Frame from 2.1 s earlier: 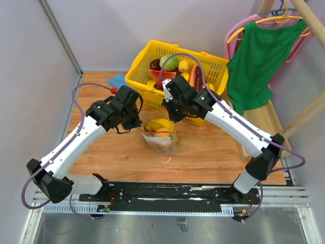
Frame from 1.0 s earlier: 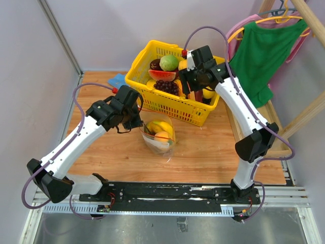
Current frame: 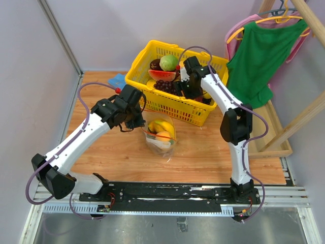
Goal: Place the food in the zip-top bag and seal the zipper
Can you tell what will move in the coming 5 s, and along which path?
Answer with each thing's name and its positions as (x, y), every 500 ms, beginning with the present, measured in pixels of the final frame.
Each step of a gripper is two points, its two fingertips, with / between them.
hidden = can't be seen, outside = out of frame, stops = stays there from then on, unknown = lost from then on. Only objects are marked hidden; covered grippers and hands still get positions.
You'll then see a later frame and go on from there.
robot's right gripper: (179, 104)/(189, 101) (177, 101)/(188, 97) (174, 99)/(186, 94) (179, 97)/(183, 96) (184, 82)/(187, 81) (176, 81)/(186, 78) (177, 71)/(189, 67) (177, 70)/(190, 67) (179, 68)/(188, 66) (183, 68)/(194, 65) (183, 72)/(194, 68)

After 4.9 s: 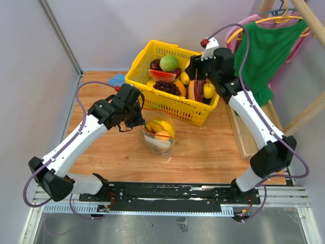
clear zip-top bag with red zipper: (158, 133) (157, 133) (157, 133) (157, 132) (156, 132) (156, 132) (159, 132) (164, 133) (168, 133) (171, 134) (172, 133)
yellow oval fruit: (190, 67) (172, 90) (153, 114) (150, 121) (150, 127) (150, 129) (153, 129) (157, 129) (162, 129) (165, 129) (167, 129)
yellow bananas: (164, 127) (164, 127) (163, 128) (163, 127) (162, 126) (162, 126) (165, 126) (169, 126) (173, 126) (175, 125) (176, 124)
orange peach: (162, 137) (162, 137) (161, 137) (161, 137) (162, 136) (162, 136) (166, 136) (172, 137) (176, 137) (180, 136) (182, 135)
green-orange mango: (151, 127) (150, 127) (149, 128) hidden hidden hidden hidden hidden hidden hidden (160, 138)
bunch of small brown fruits: hidden hidden hidden hidden (157, 147) (157, 147) (162, 147) (171, 148) (175, 148) (177, 147) (177, 146)
robot's left gripper: (144, 122)/(144, 122) (144, 122)/(144, 122) (143, 123)/(143, 123) (144, 124)/(144, 124) (144, 124)/(144, 124) (144, 124)/(144, 124) (145, 124)/(145, 124) (141, 124)/(143, 123) (127, 120)/(141, 116) (127, 118)/(143, 124) (142, 110)/(151, 125)
robot's right gripper: (186, 70)/(196, 66) (163, 104)/(171, 97) (150, 120)/(156, 111) (144, 123)/(153, 111) (153, 120)/(164, 106) (172, 139)/(182, 124) (173, 135)/(174, 133) (170, 127)/(170, 126) (184, 128)/(184, 127) (189, 128)/(190, 128) (191, 129)/(191, 128)

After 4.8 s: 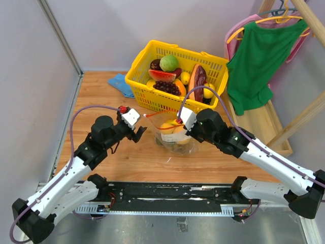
clear zip-top bag with red zipper: (172, 134) (173, 131) (174, 129) (169, 133) (165, 138) (161, 141) (160, 141) (158, 142) (158, 142) (162, 140) (170, 137)
yellow oval fruit: (167, 130) (167, 127) (168, 125) (164, 129) (160, 134) (156, 138) (155, 139) (153, 140) (154, 139) (158, 138) (166, 136)
yellow bananas: (176, 125) (177, 123) (179, 120) (174, 124) (169, 129) (165, 132) (164, 132) (162, 133) (162, 133) (165, 131) (172, 128)
orange peach: (182, 136) (183, 133) (184, 129) (180, 133) (176, 137) (173, 140) (171, 140) (170, 140) (170, 141) (174, 139) (182, 136)
green-orange mango: (160, 138) (160, 136) (159, 134) (154, 140) (149, 147) (145, 151) (143, 151) (142, 151) (141, 150) (145, 147) (154, 144)
bunch of small brown fruits: (178, 146) (176, 143) (175, 140) (170, 145) (166, 151) (163, 154) (161, 155) (160, 155) (159, 154) (163, 152) (172, 149)
robot's left gripper: (135, 114)/(147, 127) (148, 108)/(154, 122) (152, 116)/(152, 116) (150, 126)/(150, 126) (150, 130)/(150, 130) (149, 130)/(149, 130) (147, 132)/(147, 132) (147, 131)/(147, 131) (147, 129)/(147, 129) (146, 126)/(148, 132) (144, 125)/(150, 137)
robot's right gripper: (191, 128)/(191, 128) (191, 129)/(191, 129) (197, 121)/(197, 121) (197, 121)/(197, 120) (182, 135)/(189, 116) (173, 135)/(178, 118) (175, 136)/(181, 119) (173, 134)/(175, 127) (175, 136)/(178, 126) (180, 130)/(180, 129) (189, 126)/(189, 125)

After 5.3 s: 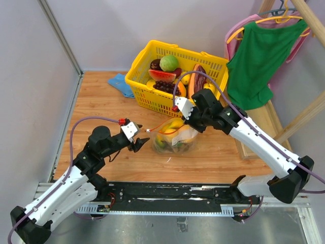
clear zip-top bag with red zipper: (174, 136) (175, 136) (175, 135) (170, 137) (162, 140) stops
yellow oval fruit: (171, 135) (171, 135) (172, 135) (169, 136) (164, 138) (161, 139) (161, 140) (161, 140) (161, 140) (160, 139) (158, 137)
yellow bananas: (176, 126) (176, 126) (176, 126) (173, 127) (167, 130) (165, 132) stops
orange peach: (187, 135) (187, 135) (187, 134) (184, 136) (178, 138) (174, 140) stops
green-orange mango: (160, 141) (160, 141) (161, 141) (155, 143) (145, 145) (140, 146) (140, 146) (140, 146) (140, 145) (139, 142) (141, 139)
bunch of small brown fruits: (177, 147) (177, 147) (178, 146) (172, 148) (161, 151) (156, 152) (156, 152) (156, 152) (155, 152) (154, 151) (156, 150)
robot's left gripper: (143, 127)/(150, 138) (147, 126)/(152, 135) (153, 130)/(153, 132) (151, 133)/(151, 133) (150, 129)/(150, 129) (149, 130)/(149, 130) (149, 131)/(149, 131) (149, 131)/(149, 131) (149, 130)/(149, 130) (147, 128)/(147, 128) (141, 123)/(141, 123)
robot's right gripper: (191, 126)/(191, 125) (192, 126)/(192, 125) (192, 125)/(192, 125) (194, 125)/(195, 124) (180, 127)/(184, 116) (154, 127)/(155, 116) (146, 130)/(146, 124) (146, 130)/(146, 128) (149, 128)/(149, 126) (156, 128)/(156, 126) (167, 128)/(167, 127)

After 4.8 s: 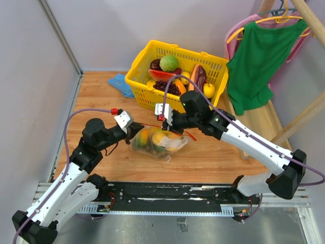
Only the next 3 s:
clear zip-top bag with red zipper: (160, 141) (161, 139) (159, 138) (160, 138) (163, 134) (165, 126) (166, 126)
yellow oval fruit: (159, 138) (157, 135) (156, 133) (157, 131) (159, 128) (162, 119) (163, 119)
yellow bananas: (165, 133) (165, 131) (165, 129) (165, 127) (168, 123) (172, 115) (173, 115)
orange peach: (173, 142) (173, 140) (172, 138) (173, 135) (176, 131) (178, 126) (178, 126)
green-orange mango: (141, 139) (142, 138) (142, 139) (143, 139) (147, 137) (151, 129) (151, 129)
bunch of small brown fruits: (155, 150) (158, 149) (157, 148) (160, 146) (164, 143) (165, 135) (166, 135)
robot's left gripper: (144, 125)/(144, 125) (138, 121)/(138, 121) (135, 121)/(135, 121) (134, 122)/(134, 122) (136, 120)/(136, 121) (124, 111)/(138, 116) (98, 98)/(118, 98)
robot's right gripper: (162, 128)/(162, 127) (173, 129)/(174, 127) (185, 128)/(185, 127) (193, 125)/(194, 124) (195, 120)/(196, 119) (192, 123)/(205, 108) (211, 101)/(233, 93)

